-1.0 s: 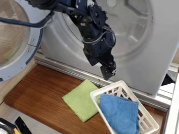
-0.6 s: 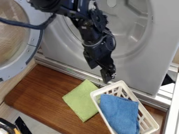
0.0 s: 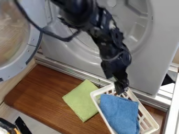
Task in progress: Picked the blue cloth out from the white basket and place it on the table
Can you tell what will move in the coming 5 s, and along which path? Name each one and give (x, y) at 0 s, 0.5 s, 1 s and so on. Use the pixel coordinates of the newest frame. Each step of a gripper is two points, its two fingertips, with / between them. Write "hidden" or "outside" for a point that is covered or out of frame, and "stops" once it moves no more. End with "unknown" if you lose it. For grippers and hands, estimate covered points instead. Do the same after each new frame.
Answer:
blue cloth: (121, 114) (121, 114) (122, 116) (122, 117) (124, 111) (125, 101) (114, 83) (95, 74) (75, 75) (67, 85) (65, 90)
black robot gripper: (108, 78)/(119, 93) (113, 90)/(122, 106) (116, 101)/(124, 112) (118, 111)/(126, 117) (117, 105)/(125, 110) (113, 92)/(123, 97) (100, 77)/(110, 80) (79, 67)/(88, 69) (59, 70)/(67, 69) (54, 82)/(62, 81) (56, 89)/(62, 86)

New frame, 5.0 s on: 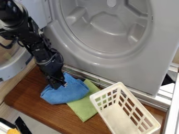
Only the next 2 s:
black robot gripper: (56, 89)/(62, 86) (50, 85)/(62, 92) (49, 78)/(63, 87) (50, 65)/(65, 76) (51, 57)/(66, 70)

